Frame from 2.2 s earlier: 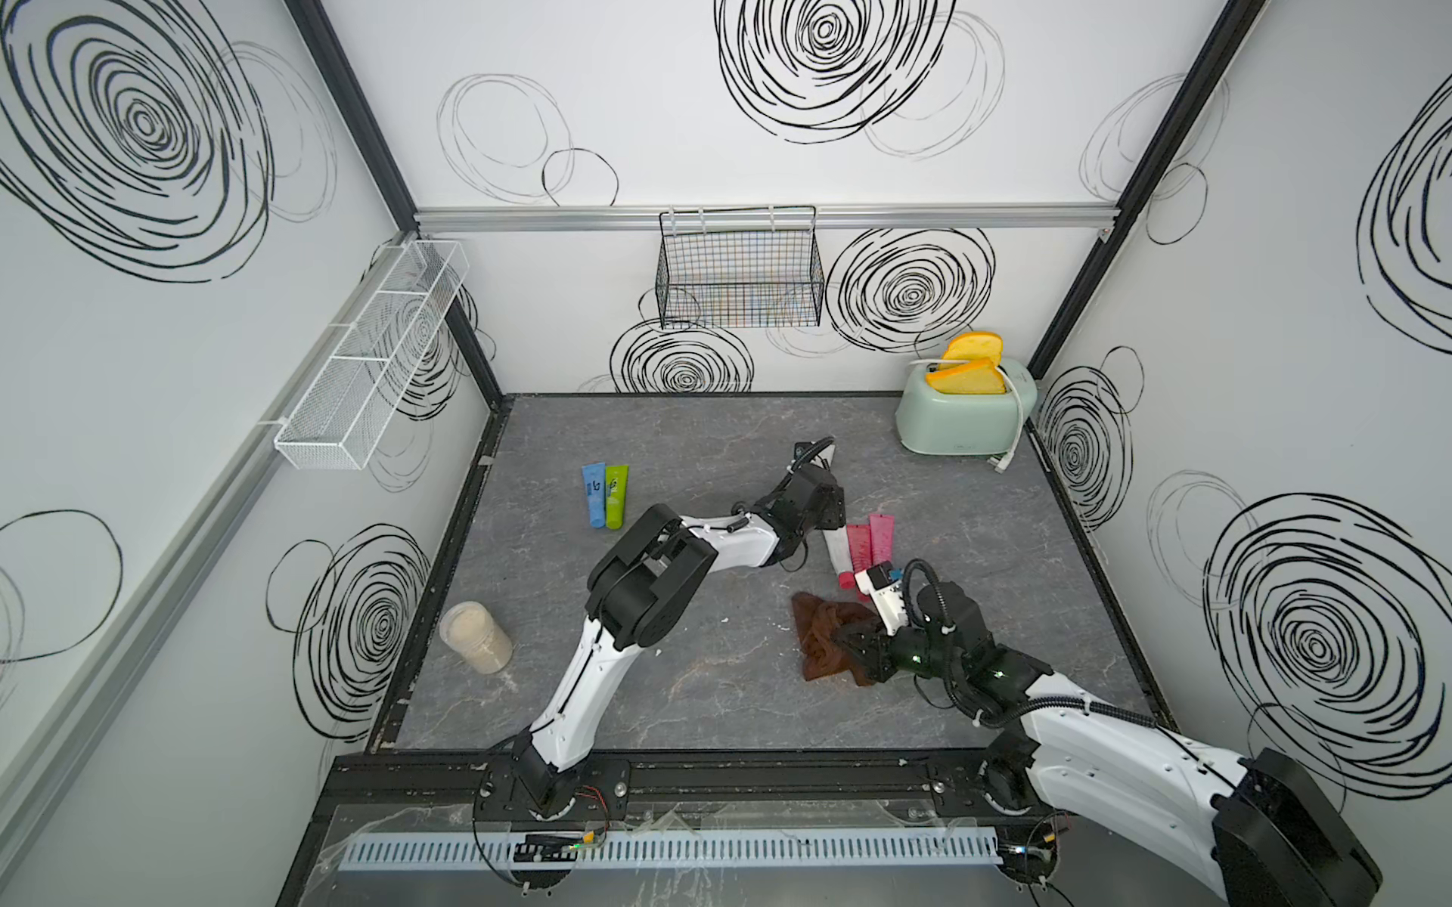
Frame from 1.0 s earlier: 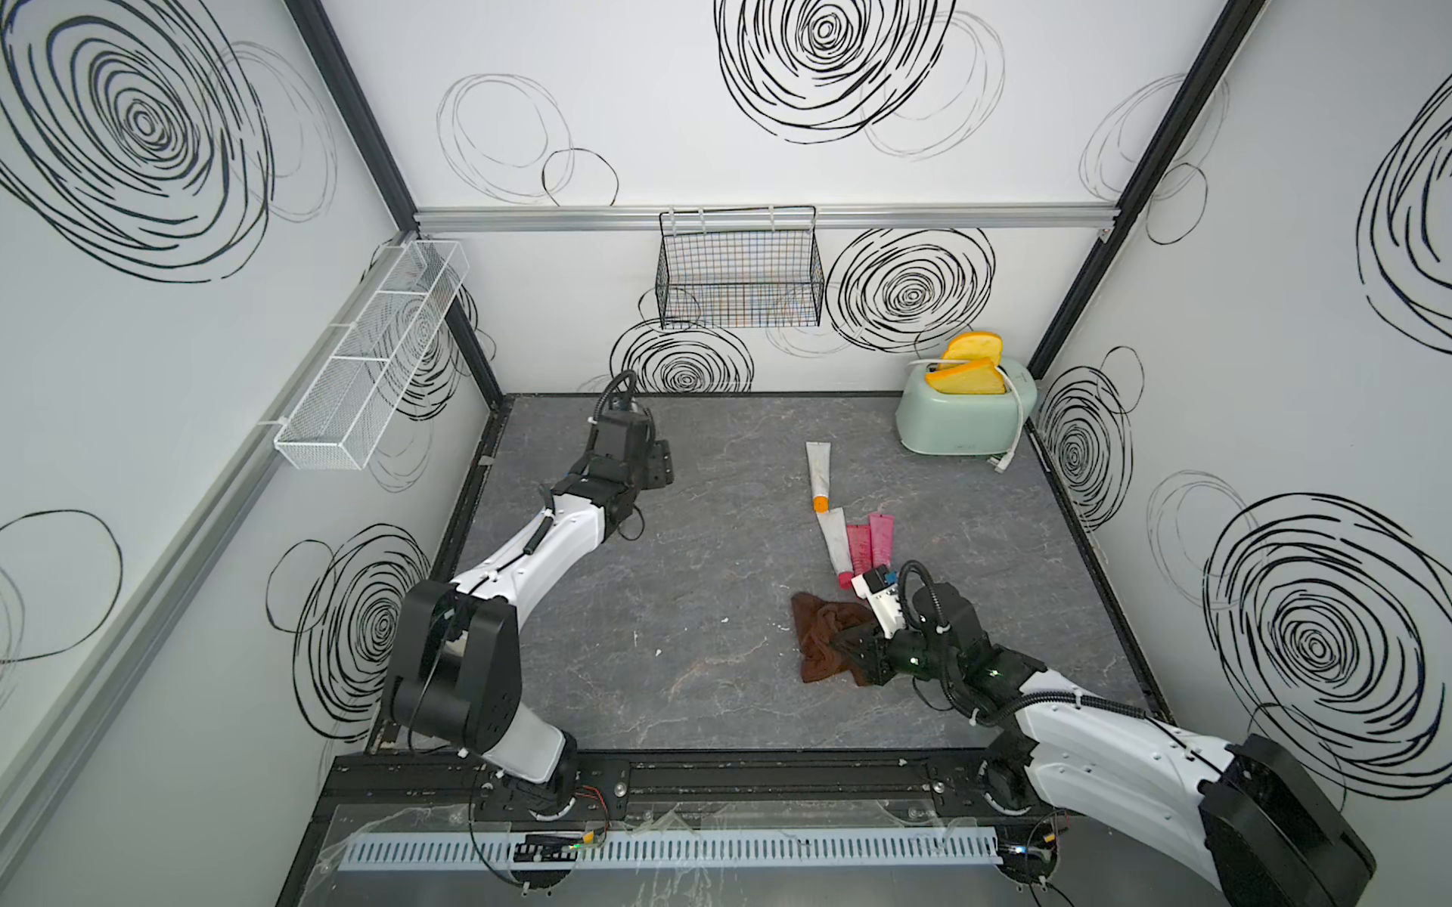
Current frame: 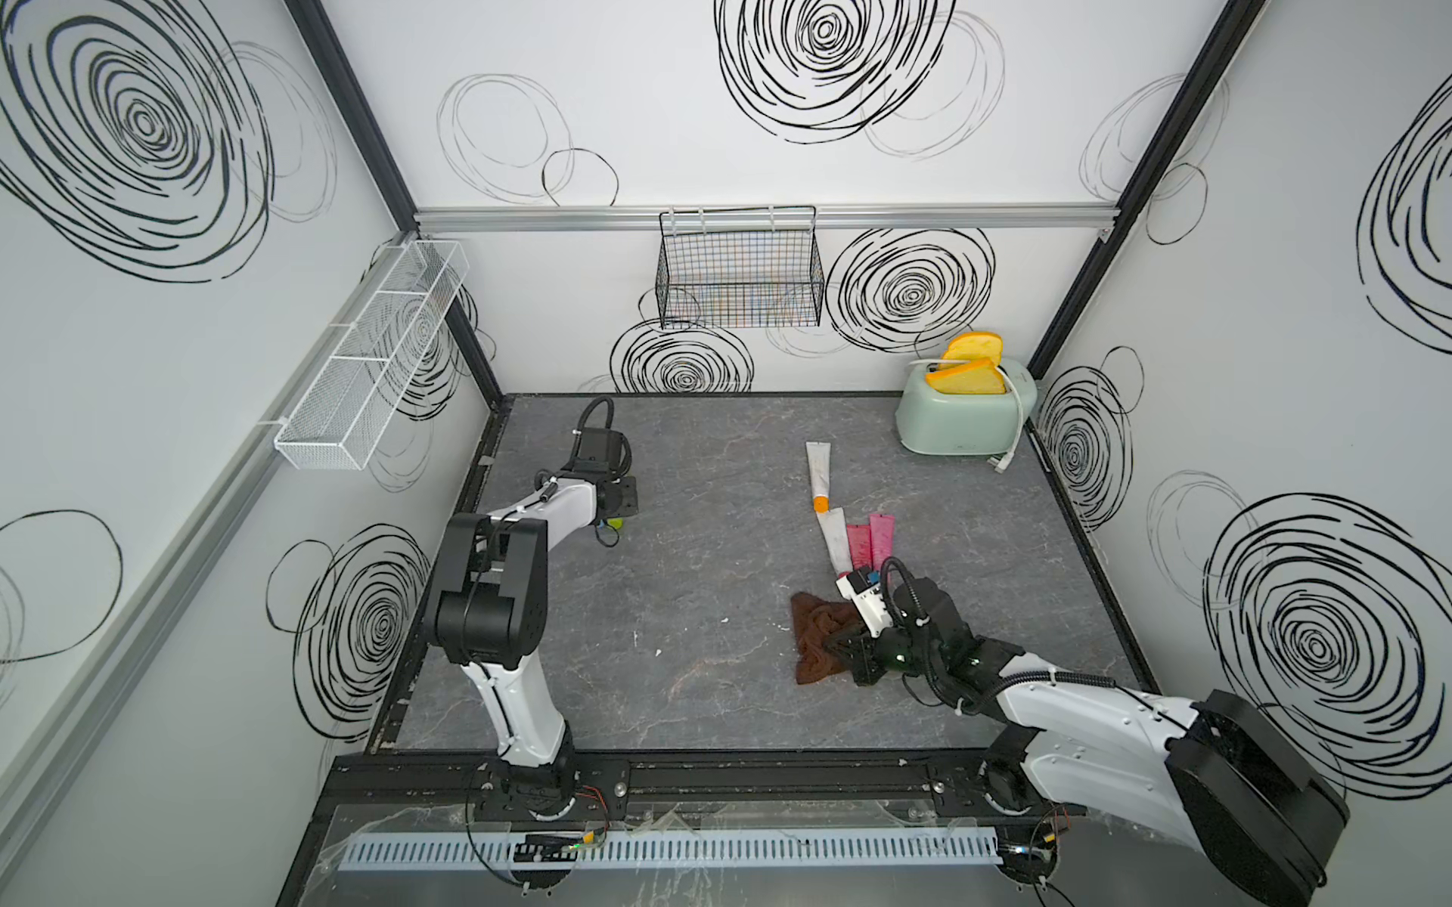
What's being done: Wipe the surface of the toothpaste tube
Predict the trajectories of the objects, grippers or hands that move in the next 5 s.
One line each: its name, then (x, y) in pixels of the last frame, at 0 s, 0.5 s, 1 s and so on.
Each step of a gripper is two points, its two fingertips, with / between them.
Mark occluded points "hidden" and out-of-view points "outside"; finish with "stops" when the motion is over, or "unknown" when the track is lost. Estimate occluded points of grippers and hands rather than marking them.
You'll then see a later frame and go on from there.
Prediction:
green toothpaste tube: (615, 494) hidden hidden hidden (735, 573) (743, 607) (745, 614) (751, 624) (759, 626) stops
robot's left gripper: (606, 502)/(626, 500) (609, 513)/(629, 512) (617, 515)/(632, 515) (647, 538)/(663, 540) (709, 603)/(724, 610) (706, 633)/(737, 651) (713, 643)/(732, 654) (730, 644)/(744, 655) stops
robot's right gripper: (823, 644)/(825, 643) (823, 643)/(825, 642) (823, 641)/(825, 639) (832, 619)/(834, 618) (818, 596)/(819, 596) (812, 591)/(814, 590) (778, 583)/(780, 582) (778, 595)/(779, 593) (765, 612)/(767, 611) (798, 592)/(799, 592) (763, 635)/(764, 634)

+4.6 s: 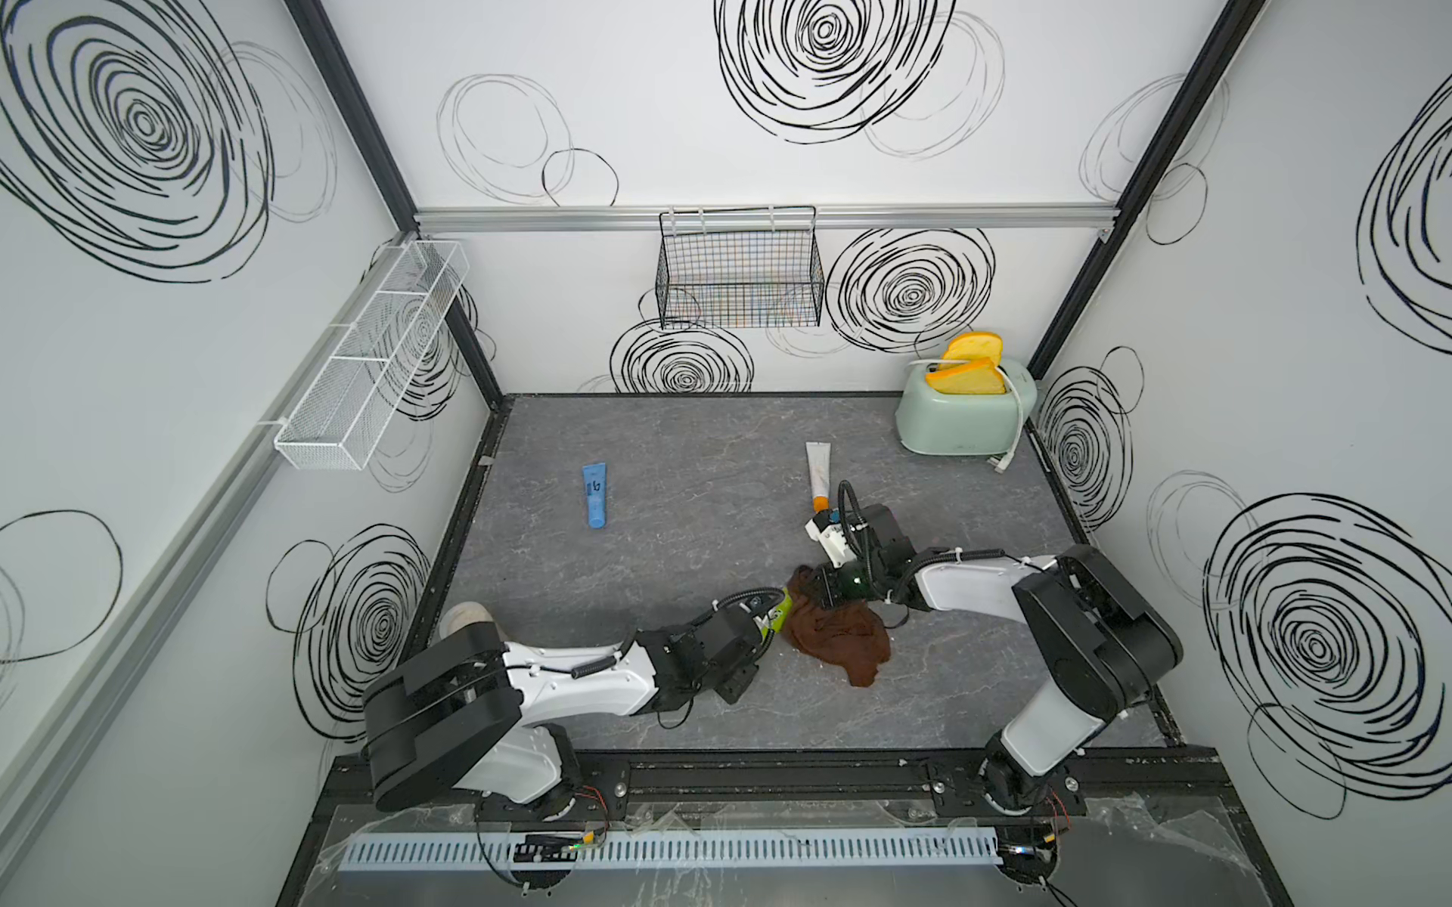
robot's right gripper: (800, 590)/(802, 589) (764, 641)/(766, 640) (786, 615)/(788, 615) (773, 611)/(791, 600) (773, 618)/(775, 617) (773, 615)/(775, 614) (762, 627)/(764, 626) (793, 603)/(794, 602) (762, 632)/(764, 630) (785, 611)/(787, 610) (765, 638)/(766, 636)

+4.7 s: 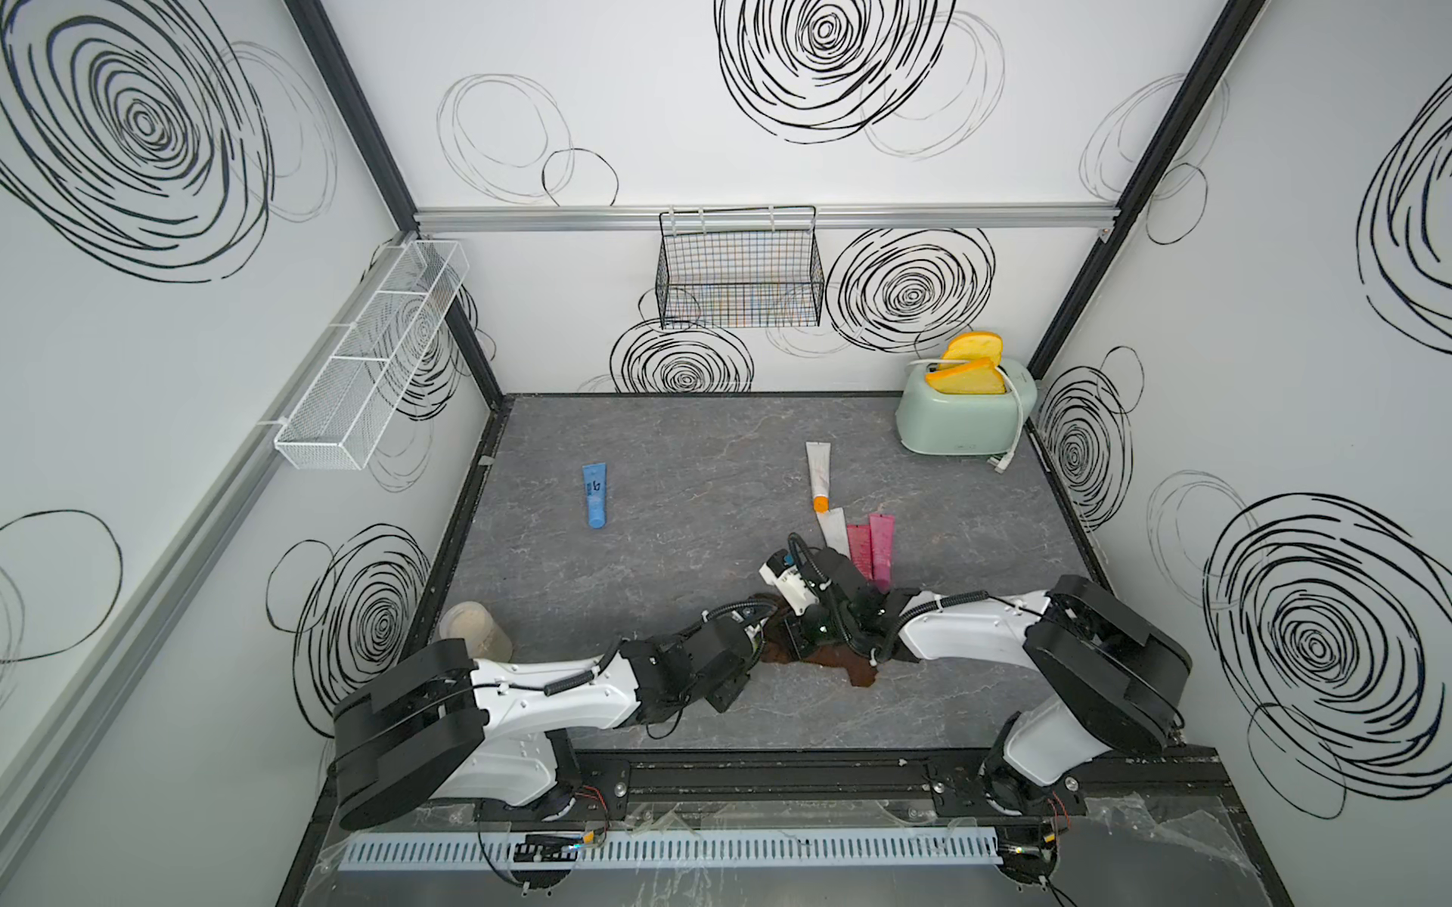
green toothpaste tube: hidden hidden hidden (753, 628) (762, 617) (755, 621) (760, 621) (754, 608) (739, 589) (741, 595) (755, 607)
robot's left gripper: (730, 650)/(743, 663) (732, 644)/(745, 657) (728, 646)/(741, 658) (729, 638)/(742, 650) (724, 608)/(769, 636) (719, 610)/(746, 616) (739, 629)/(751, 632) (747, 630)/(750, 631) (726, 586)/(728, 587) (733, 607)/(734, 608) (747, 621)/(759, 634)
robot's right gripper: (764, 635)/(766, 633) (791, 612)/(793, 611) (759, 645)/(761, 644) (790, 614)/(791, 614) (812, 639)/(814, 638) stops

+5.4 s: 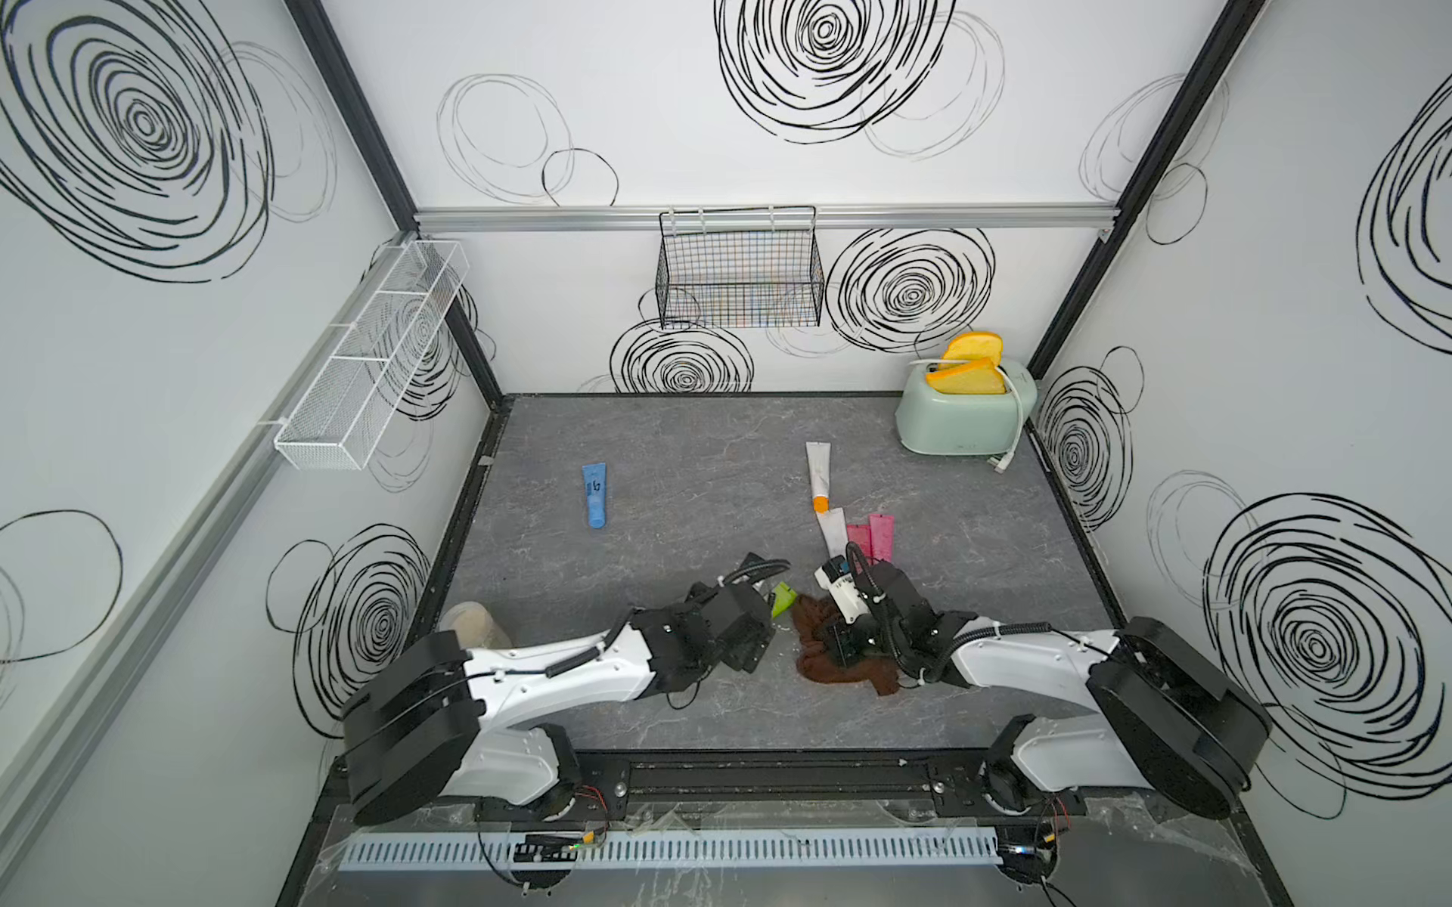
robot's left gripper: (716, 599)/(762, 628) (699, 632)/(737, 650) (720, 640)/(740, 652) (732, 647)/(745, 658) stops
robot's right gripper: (814, 635)/(816, 634) (819, 629)/(821, 628) (806, 617)/(808, 615) (785, 598)/(787, 597) (764, 618)/(766, 617) (790, 598)/(792, 597) (757, 637)/(758, 635) (806, 593)/(808, 593) (759, 635)/(761, 634) (797, 603)/(799, 602) (758, 645)/(760, 644)

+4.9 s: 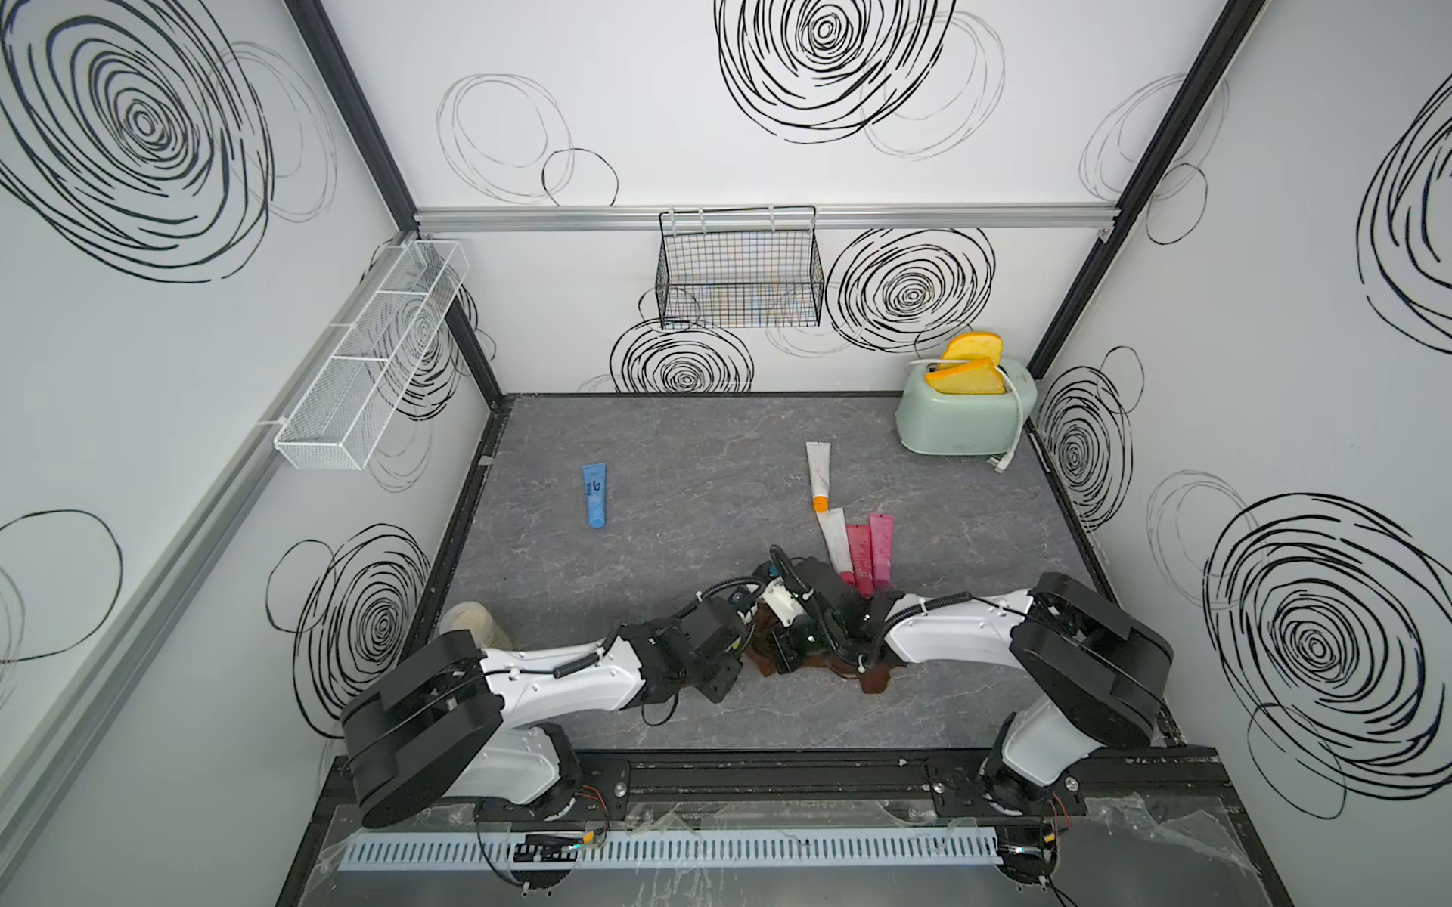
green toothpaste tube: hidden (751, 580) (758, 501) (778, 485) (794, 475) stops
brown cloth: (819, 644) (834, 646) (844, 653) stops
robot's left gripper: (723, 654)/(736, 665) (724, 641)/(737, 651) (731, 537)/(747, 540) (773, 505)/(788, 505) (777, 500)/(791, 500) (787, 501)/(815, 500) (796, 500)/(828, 500) (685, 443)/(731, 441) (574, 505)/(613, 498) (578, 513)/(609, 508) (589, 513)/(604, 511)
robot's right gripper: (755, 648)/(757, 647) (787, 619)/(789, 619) (813, 656)/(815, 655) stops

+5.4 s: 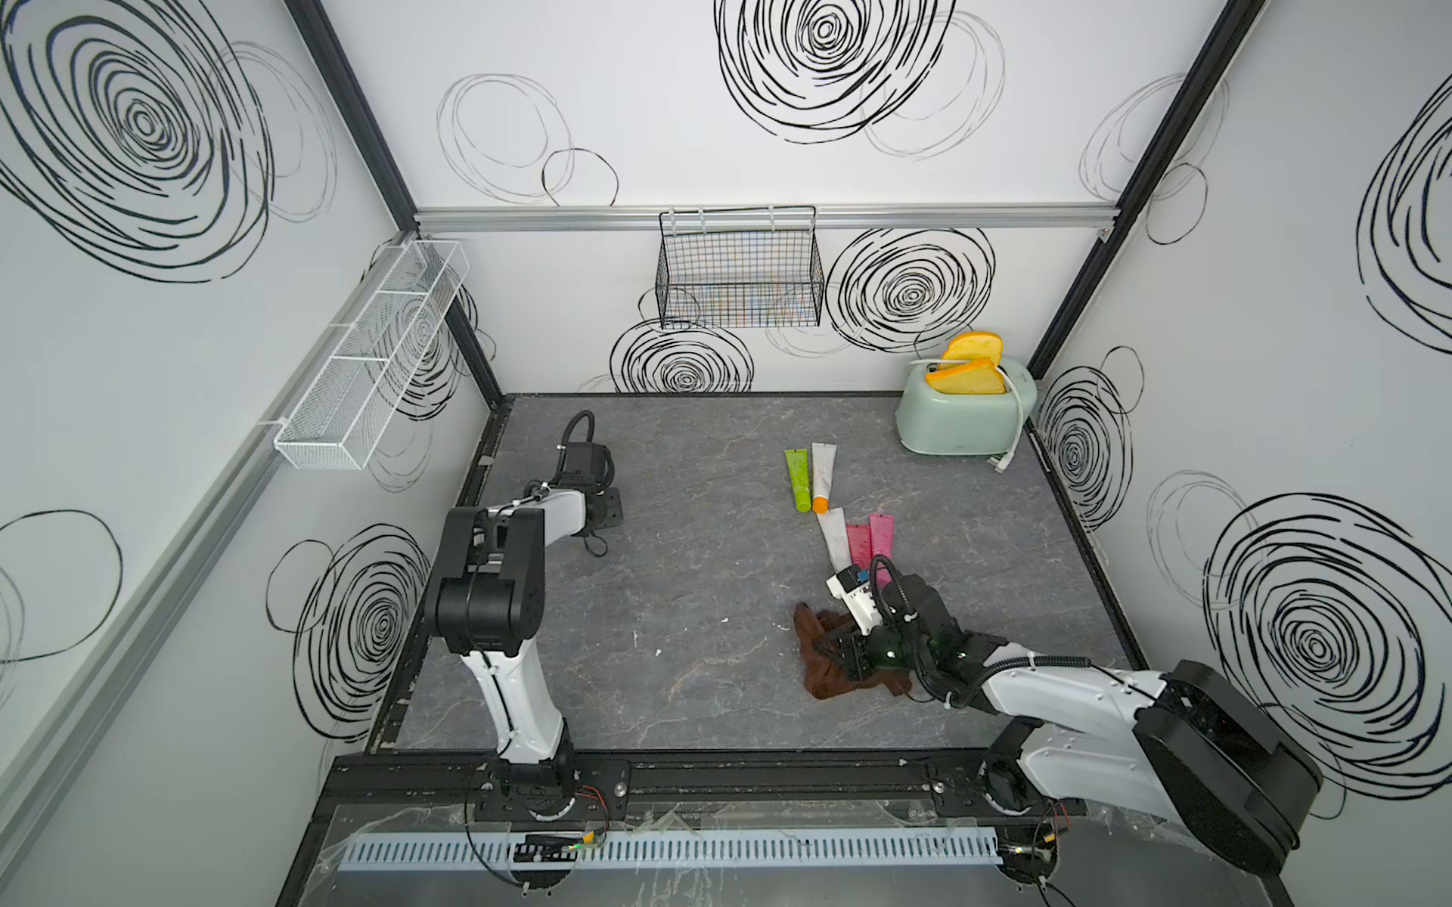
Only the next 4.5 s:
blue toothpaste tube: hidden hidden hidden (750, 611) (753, 643) (749, 654) stops
robot's left gripper: (586, 516)/(610, 512) (594, 516)/(608, 514) (690, 549)/(705, 553) (721, 656)/(736, 665) (718, 669)/(747, 685) (724, 686)/(738, 693) (726, 681)/(741, 689) stops
robot's right gripper: (814, 645)/(816, 644) (814, 642)/(816, 641) (825, 632)/(827, 631) (813, 602)/(814, 602) (797, 619)/(799, 618) (771, 628)/(773, 627) (764, 631)/(766, 630) stops

